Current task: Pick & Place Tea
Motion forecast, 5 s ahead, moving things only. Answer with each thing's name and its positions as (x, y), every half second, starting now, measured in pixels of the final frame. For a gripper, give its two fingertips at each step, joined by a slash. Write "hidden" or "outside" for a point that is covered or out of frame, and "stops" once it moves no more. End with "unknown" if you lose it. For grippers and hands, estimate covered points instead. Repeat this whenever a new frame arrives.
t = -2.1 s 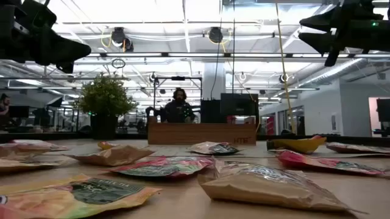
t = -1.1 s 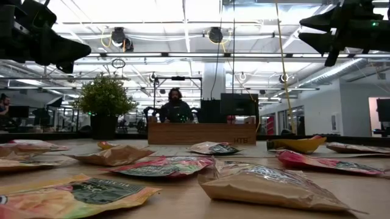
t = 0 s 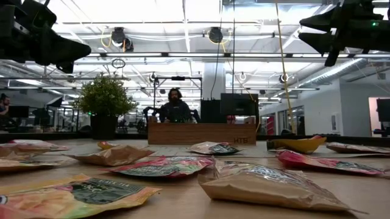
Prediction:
robot's right gripper: (297, 35)/(297, 46) (297, 35)/(297, 46) (297, 35)/(297, 46) (297, 35)/(297, 46) (297, 35)/(297, 46) (297, 35)/(297, 46) (293, 59)/(294, 65) (290, 56)/(286, 66) (342, 119)/(338, 125) (387, 120)/(379, 129) outside

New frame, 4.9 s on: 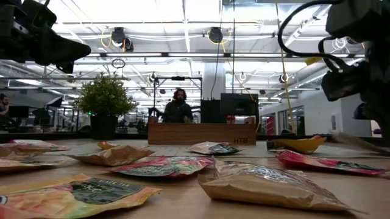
tan tea packet: (362, 144) (351, 144) (344, 146) (341, 147) (339, 147) (336, 147) (335, 147) (335, 147) (335, 147) (334, 147) (331, 147)
robot's right gripper: outside (381, 159)/(380, 159) (372, 150)/(372, 150) (327, 133)/(327, 133) (310, 142)/(310, 142) (339, 148)/(339, 148) (298, 100)/(298, 100) (334, 110)/(309, 103) (366, 147)/(338, 137) (359, 155)/(337, 145) (353, 153)/(352, 152)

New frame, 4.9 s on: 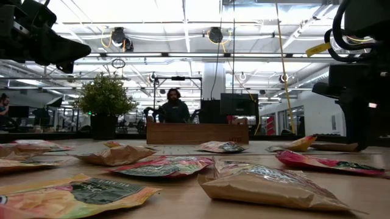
tan tea packet: (332, 147) (326, 147) (323, 147) (322, 147) (326, 146) (322, 134) (272, 91) (231, 83) (207, 92) (198, 98) (196, 103)
yellow tea packet: (294, 144) (291, 144) (291, 144) (291, 144) (291, 144) (289, 144) (283, 144) stops
robot's right gripper: (355, 153)/(353, 152) (329, 136)/(329, 136) (349, 145)/(328, 137) (339, 157)/(318, 147) (337, 156)/(335, 156) (320, 131)/(320, 131) (262, 84)/(262, 84) (224, 86)/(224, 86) (197, 97)/(197, 97) (188, 99)/(188, 99) (189, 105)/(189, 105)

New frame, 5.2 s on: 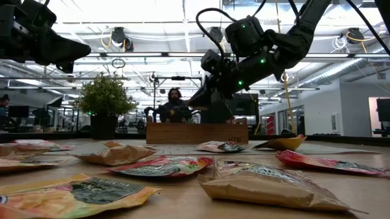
tan tea packet: (196, 105) (198, 115) (199, 121) hidden hidden hidden hidden hidden hidden hidden hidden
robot's right gripper: (189, 105)/(189, 105) (194, 113)/(194, 112) (191, 106)/(191, 103) (201, 107)/(202, 108) (202, 123)/(202, 125) (199, 123)/(198, 124) (197, 120)/(196, 121) (192, 102)/(192, 102) (194, 124)/(194, 124) (197, 134)/(197, 134) (198, 146)/(198, 146)

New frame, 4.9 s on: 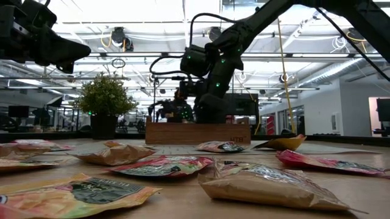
tan tea packet with dark label: (221, 147) (221, 147) (221, 147) (221, 147) (221, 147) (221, 147) (221, 147) (222, 148) (272, 148) (297, 148) (299, 148)
yellow tea packet: (283, 144) (283, 144) (283, 144) (283, 144) (283, 144) (283, 144) (283, 144) (283, 144) (293, 143) (299, 143) (300, 142)
robot's right gripper: (199, 146)/(199, 146) (190, 131)/(190, 131) (188, 130)/(188, 130) (185, 108)/(185, 108) (257, 97)/(255, 97) (251, 121)/(239, 119) (211, 101)/(210, 101) (204, 142)/(204, 142) (264, 155)/(264, 155) (326, 146)/(326, 146) (254, 132)/(254, 132)

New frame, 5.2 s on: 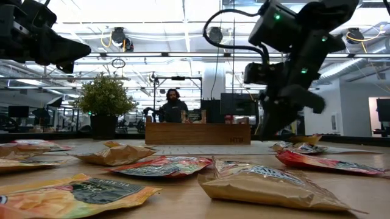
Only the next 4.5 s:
tan tea packet with dark label: (299, 148) (310, 148) (314, 148) (314, 148) (318, 148) (334, 149) (349, 150) stops
robot's right gripper: (261, 144)/(261, 144) (282, 152)/(282, 152) (351, 164)/(351, 164) (282, 119)/(282, 119) (277, 143)/(277, 143) (306, 148)/(306, 148) (377, 152)/(377, 152) (376, 143)/(376, 143) (369, 142)/(337, 136) (368, 164)/(340, 154)

